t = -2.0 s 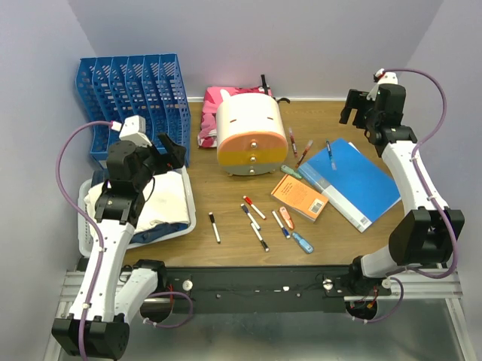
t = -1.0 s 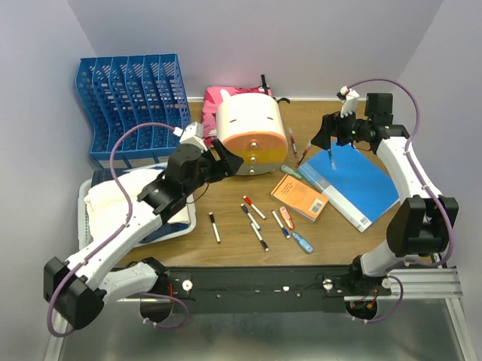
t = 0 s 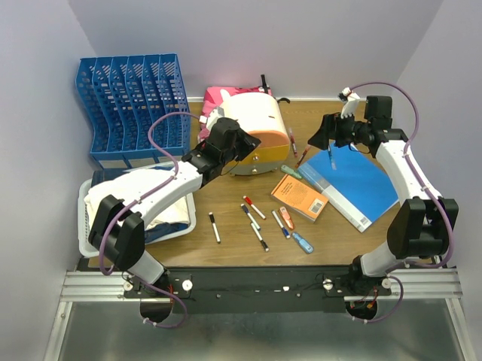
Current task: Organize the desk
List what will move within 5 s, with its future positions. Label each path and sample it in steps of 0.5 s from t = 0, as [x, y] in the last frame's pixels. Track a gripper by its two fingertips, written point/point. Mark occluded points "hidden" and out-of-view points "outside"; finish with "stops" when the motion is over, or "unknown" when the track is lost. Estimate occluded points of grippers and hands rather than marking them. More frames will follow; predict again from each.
blue pen: [331, 155] [331, 155] [331, 155] [331, 155] [330, 155] [327, 150] [307, 127] [277, 126] hidden [241, 153] [241, 153]
robot's left gripper: [255, 144]/[258, 141] [254, 156]/[257, 154] [246, 170]/[261, 158] [220, 170]/[242, 164] [195, 188]/[220, 184] [189, 202]/[214, 198] [191, 208]/[215, 205] [193, 208]/[217, 205] [192, 207]/[216, 204] [179, 193]/[205, 188] [176, 186]/[201, 179]
robot's right gripper: [309, 141]/[326, 136] [309, 142]/[326, 138] [310, 146]/[327, 143] [320, 154]/[333, 153] [325, 156]/[331, 155] [325, 156]/[326, 156] [308, 124]/[308, 124] [268, 131]/[268, 130] [254, 143]/[254, 128] [288, 110]/[301, 104] [304, 134]/[314, 137]

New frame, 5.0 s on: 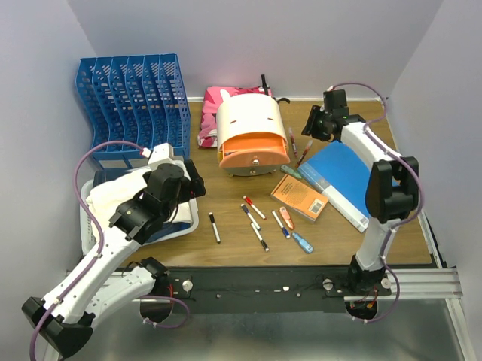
orange pen: [304, 154] [304, 154] [306, 153] [309, 135] [297, 92] [253, 128] [247, 143] [251, 144] [257, 142] [261, 140] [261, 140]
robot's left gripper: [176, 186]/[201, 180] [177, 185]/[202, 177] [178, 186]/[203, 179] [181, 186]/[205, 178] [185, 180]/[209, 174] [189, 178]/[214, 172] [191, 177]/[215, 173] [191, 176]/[215, 172] [191, 176]/[215, 171] [192, 176]/[216, 171] [194, 174]/[219, 169]
robot's right gripper: [304, 133]/[313, 136] [306, 148]/[313, 151] [307, 149]/[307, 149] [311, 132]/[311, 132] [295, 82]/[295, 82] [247, 128]/[247, 128] [248, 144]/[246, 135] [255, 133]/[256, 116] [293, 108]/[304, 106] [295, 133]/[301, 134] [290, 147]/[297, 146]

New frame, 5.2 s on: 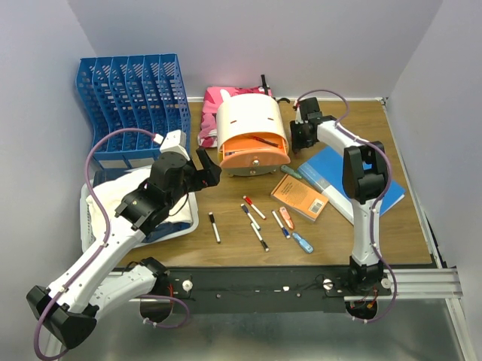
pink pen: [293, 143] [298, 136] [302, 115] [287, 95] [276, 105] [271, 110] [264, 115] [253, 124] [242, 135] hidden hidden
robot's left gripper: [195, 173]/[219, 168] [199, 165]/[223, 160] [219, 139]/[238, 133] [254, 113]/[265, 106] [262, 109]/[272, 104] [269, 106]/[274, 104] [272, 107]/[272, 107] [239, 116]/[239, 116] [244, 132]/[244, 132] [252, 137]/[255, 142] [244, 123]/[257, 138]
robot's right gripper: [293, 149]/[299, 148] [298, 148]/[298, 148] [312, 112]/[312, 112] [291, 109]/[291, 109] [282, 116]/[282, 116] [276, 121]/[276, 121] [275, 124]/[274, 122] [276, 131]/[280, 123] [277, 138]/[282, 130] [279, 140]/[284, 131] [286, 158]/[288, 144]

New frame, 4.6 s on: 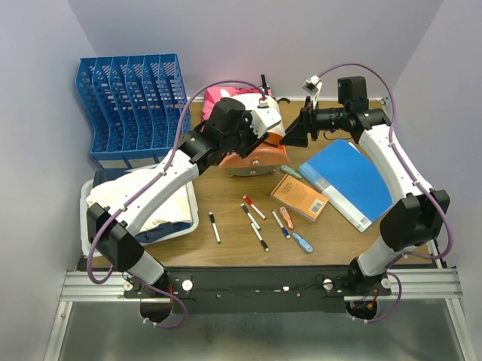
robot's left gripper: [252, 135]/[258, 144] [232, 117]/[252, 136] [202, 149]/[229, 159] [197, 171]/[221, 174] [197, 189]/[220, 189] [200, 194]/[224, 195] [200, 197]/[223, 200] [197, 192]/[221, 195] [202, 181]/[226, 182] [229, 167]/[245, 161] [246, 161]/[254, 153]
robot's right gripper: [280, 142]/[285, 132] [289, 170]/[289, 154] [286, 210]/[284, 195] [285, 218]/[285, 202] [293, 210]/[297, 194] [291, 197]/[291, 188] [281, 185]/[280, 183] [264, 174]/[264, 174] [256, 153]/[260, 141] [258, 151]/[262, 139] [276, 148]/[281, 138]

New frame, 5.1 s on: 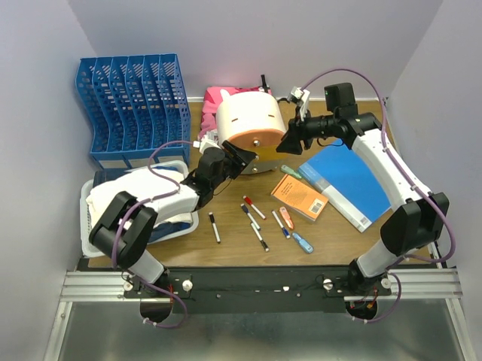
robot's left gripper: [247, 161]/[255, 153] [254, 156]/[257, 153] [252, 166]/[254, 162] [251, 180]/[255, 174] [245, 183]/[255, 170] [233, 183]/[244, 170] [216, 185]/[232, 176] [190, 183]/[212, 180] [182, 193]/[204, 190] stops
robot's right gripper: [276, 149]/[281, 140] [279, 151]/[283, 143] [282, 155]/[287, 147] [282, 157]/[287, 149] [286, 165]/[289, 155] [290, 177]/[291, 166] [294, 199]/[293, 188] [281, 235]/[280, 223] [279, 233]/[281, 221] [277, 230]/[279, 222] [273, 226]/[273, 226]

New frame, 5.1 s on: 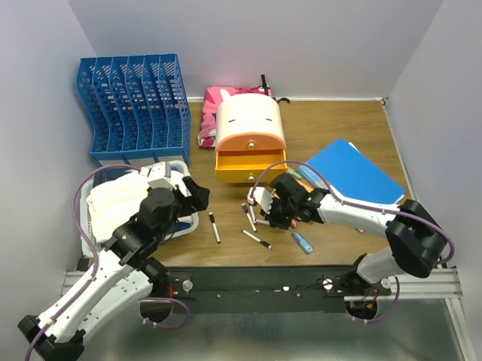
white marker with blue cap: [272, 223] [255, 195] [255, 160] [260, 161] [263, 165] stops
white marker with black cap: [215, 227] [215, 227] [215, 227] [215, 227] [215, 227] [215, 227] [216, 227] [221, 226] [226, 228] hidden hidden
robot's left gripper: [185, 195]/[208, 190] [196, 198]/[218, 194] [205, 202]/[227, 200] [211, 205]/[232, 204] [220, 217]/[235, 217] [210, 228]/[221, 227] [213, 229]/[219, 229] [221, 227]/[221, 227] [226, 229]/[226, 229] [242, 214]/[242, 214] [245, 167]/[245, 167]
robot's right gripper: [271, 223]/[271, 223] [253, 200]/[253, 200] [258, 159]/[258, 159] [260, 160]/[260, 153] [262, 156]/[263, 149] [274, 166]/[276, 158] [276, 167]/[277, 160] [276, 166]/[278, 160] [276, 166]/[278, 160] [281, 164]/[283, 158] [286, 167]/[288, 160]

